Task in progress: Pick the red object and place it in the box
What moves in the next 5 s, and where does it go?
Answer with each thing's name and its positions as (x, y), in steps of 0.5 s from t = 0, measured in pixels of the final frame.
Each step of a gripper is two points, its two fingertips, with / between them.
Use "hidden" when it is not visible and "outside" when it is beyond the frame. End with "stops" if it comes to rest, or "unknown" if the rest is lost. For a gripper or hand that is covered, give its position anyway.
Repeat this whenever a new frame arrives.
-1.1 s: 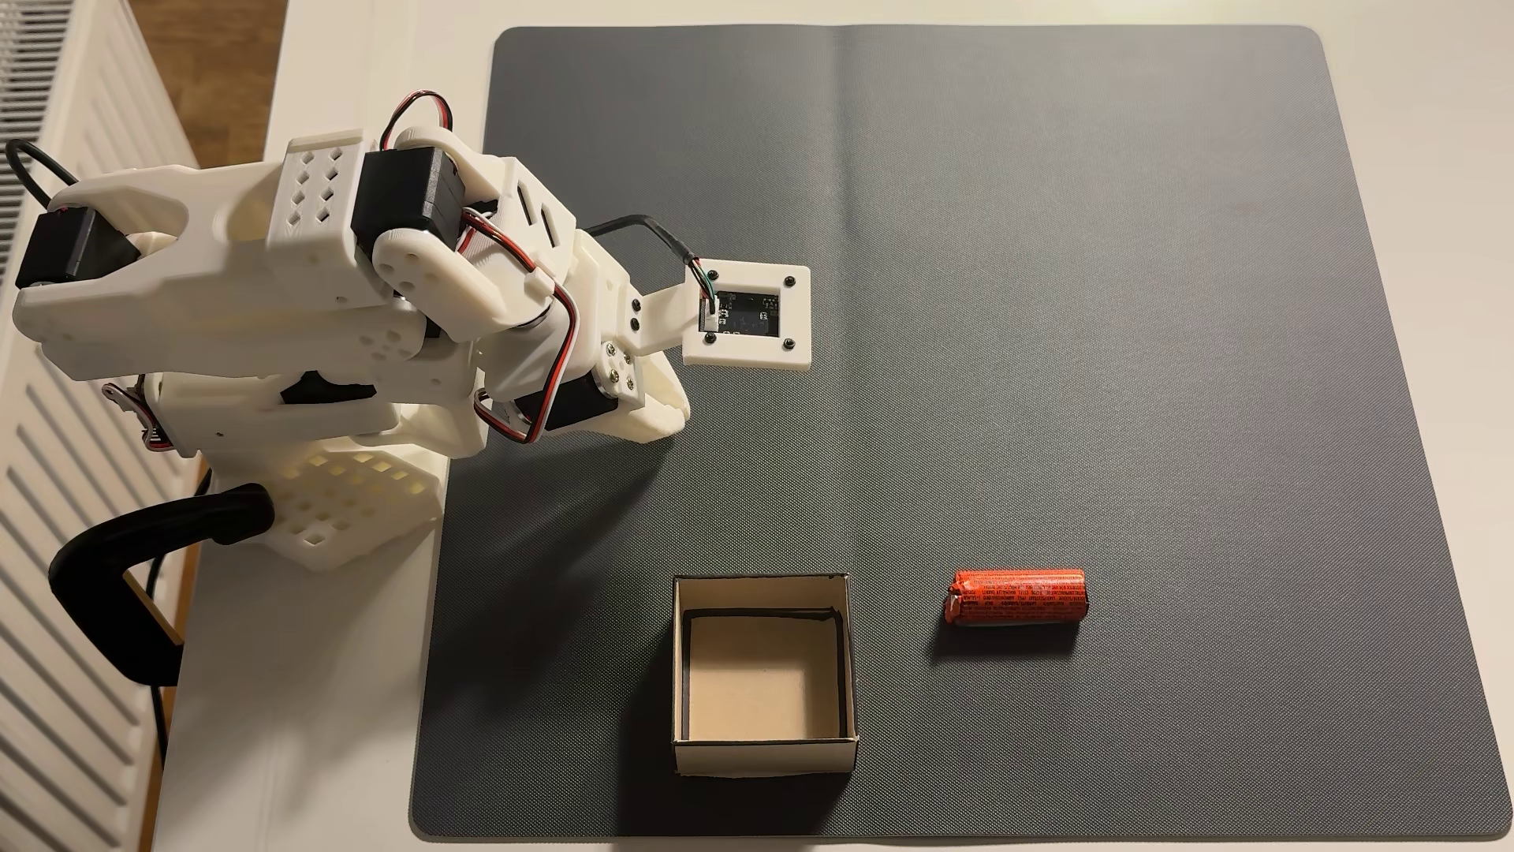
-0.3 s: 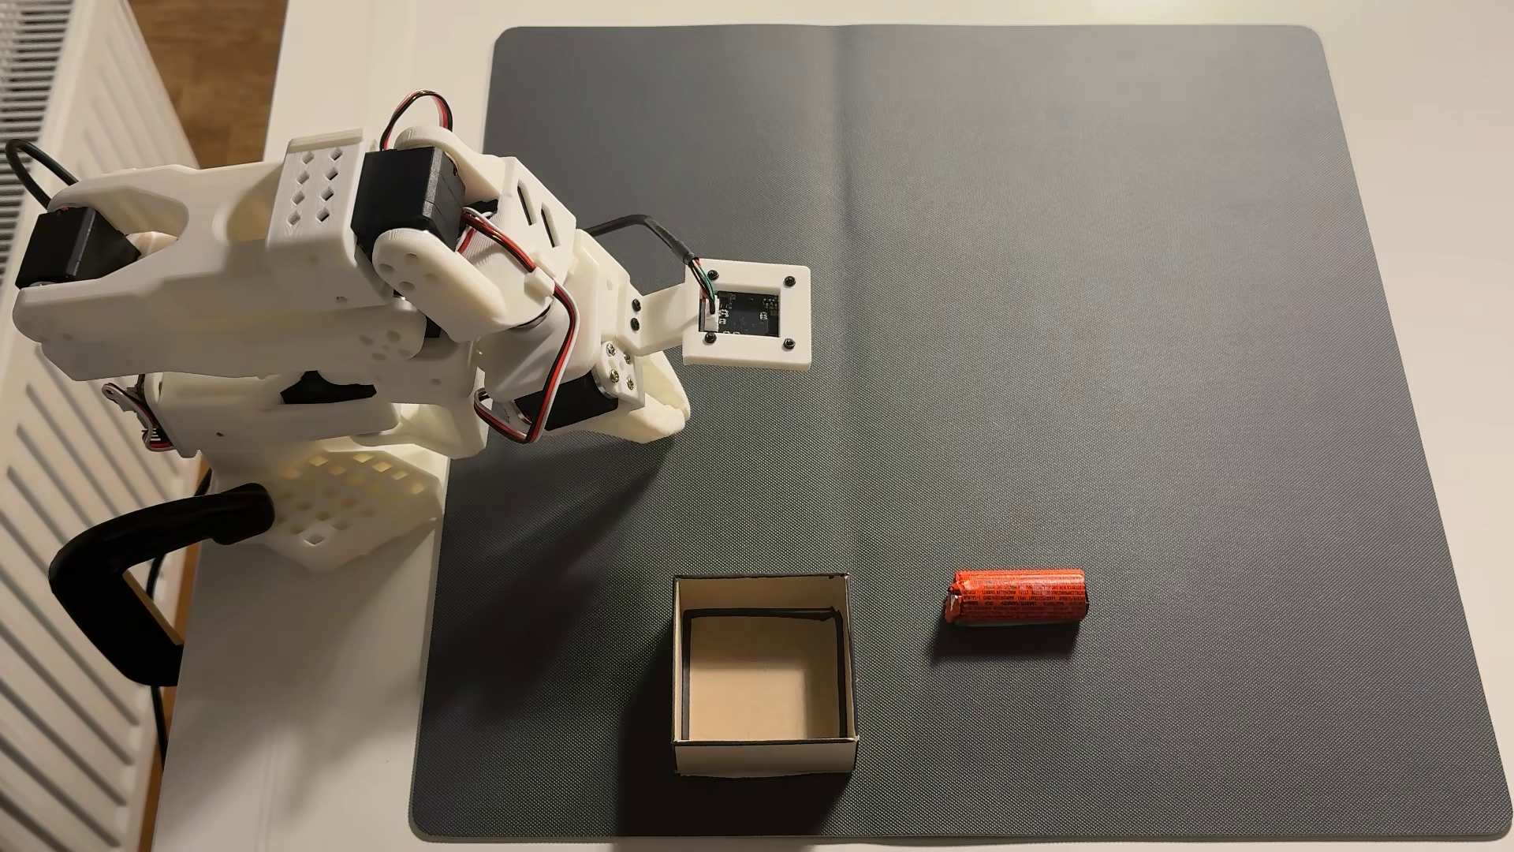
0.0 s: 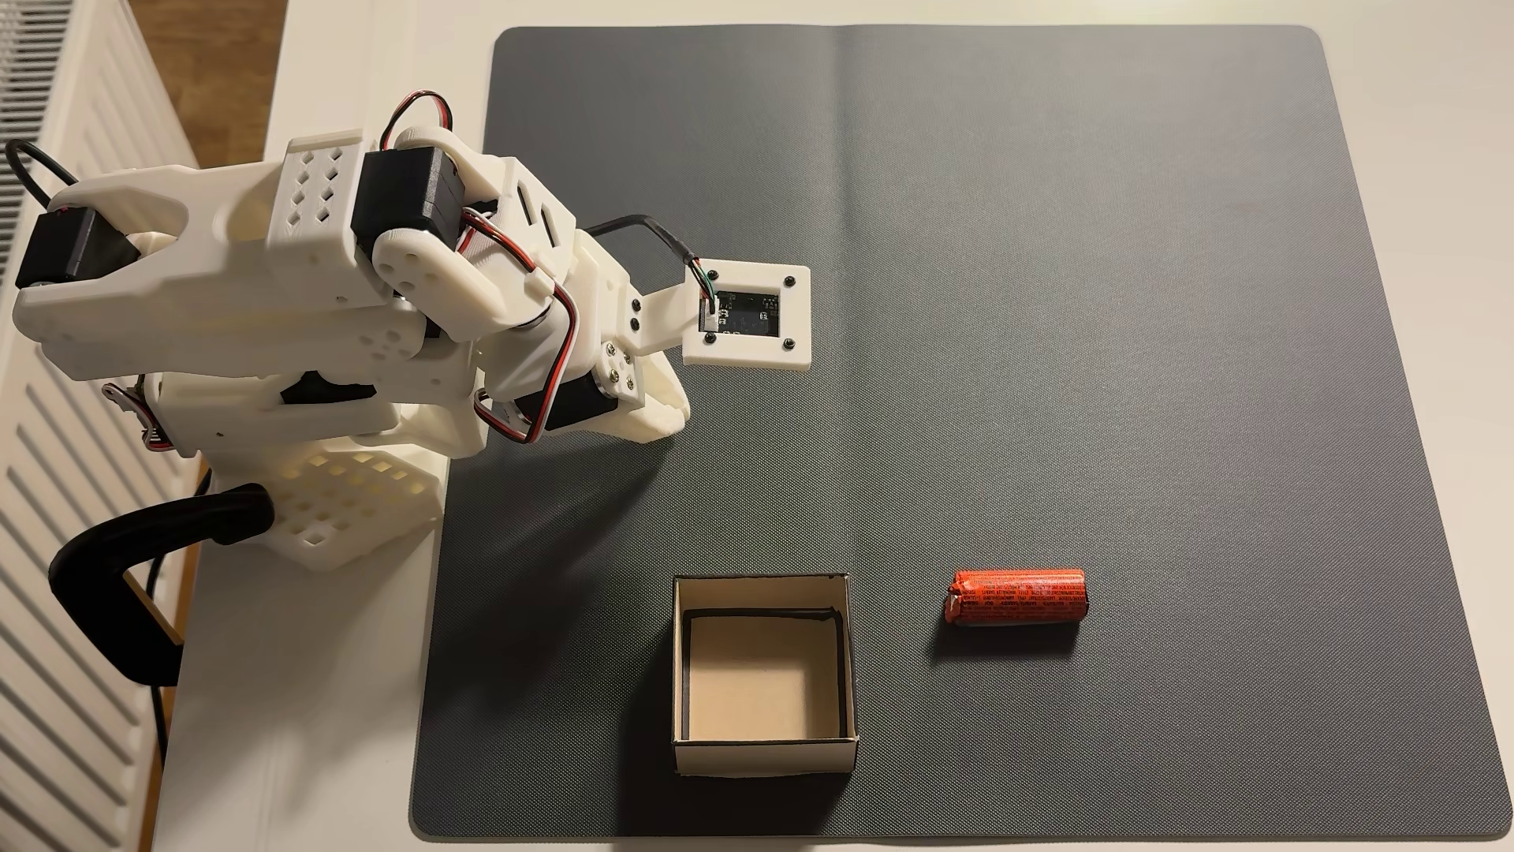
red cylindrical object: (1017, 596) (1017, 596) (1017, 596) (1017, 596) (1017, 596) (1017, 596) (1017, 594) (1017, 596) (1017, 593) (1021, 543) (972, 477)
gripper: (711, 441)/(711, 441) (714, 439)/(714, 439) (792, 330)/(792, 330) (929, 449)/(929, 449) (1000, 550)/(973, 554) (1029, 595)/(943, 599) (1028, 595)/(928, 599) (1037, 608)/(939, 612) (1034, 610)/(996, 611) (1045, 593)/(1019, 595) (1047, 463)/(1020, 473)

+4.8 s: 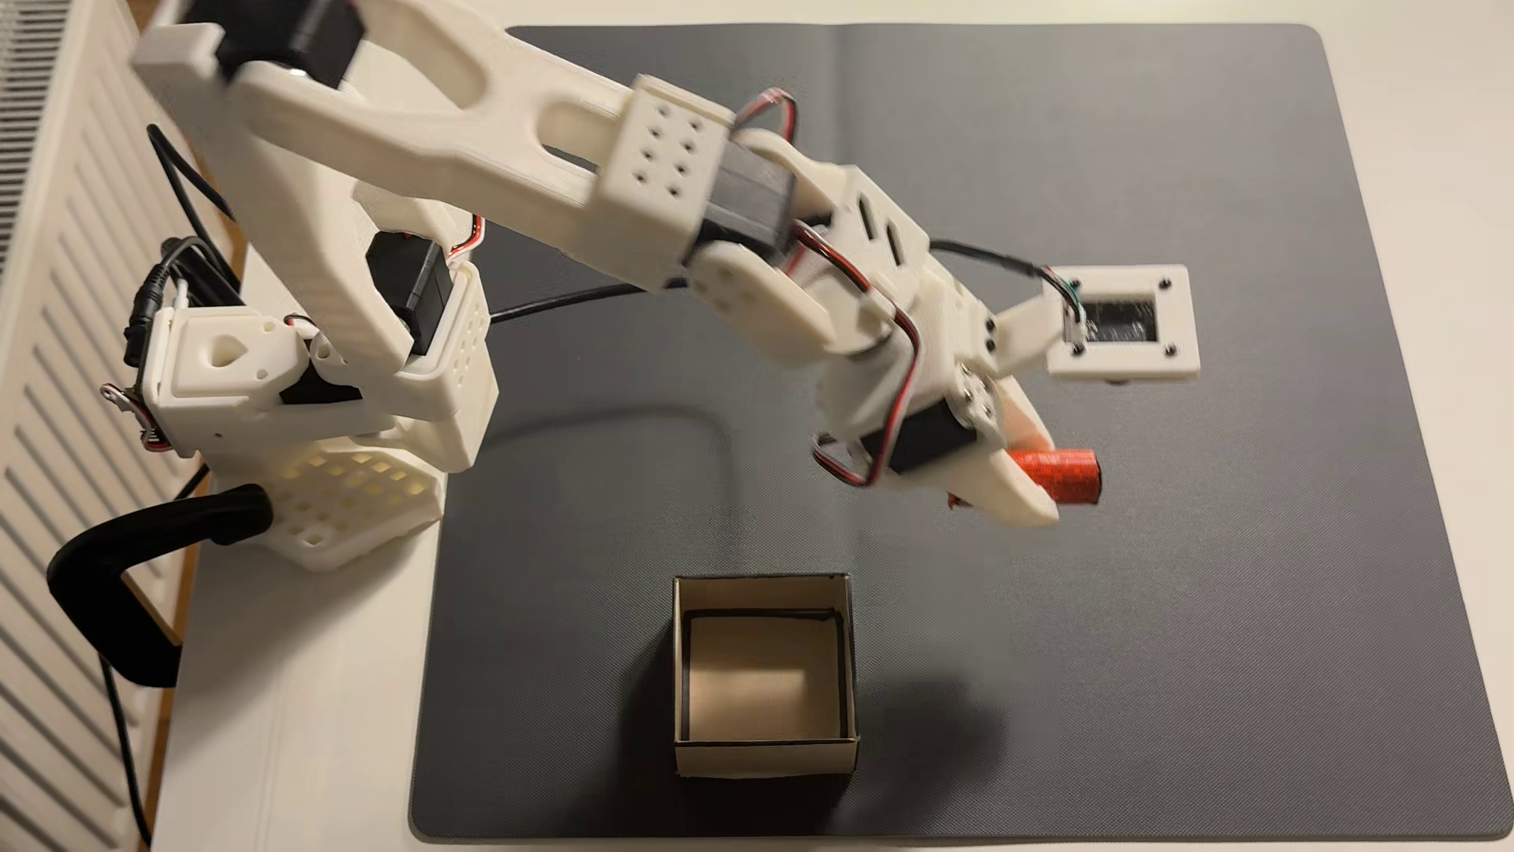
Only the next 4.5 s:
red cylindrical object: (1027, 478) (888, 492) (764, 566) (752, 603) (735, 618) stops
gripper: (1061, 505)/(1035, 510) (913, 541)/(889, 550) (819, 560)/(800, 571) (807, 576)/(782, 591) (832, 540)/(795, 561) (874, 397)/(874, 397) (852, 358)/(852, 358) (753, 410)/(753, 410) (706, 426)/(706, 426) (706, 426)/(706, 426)

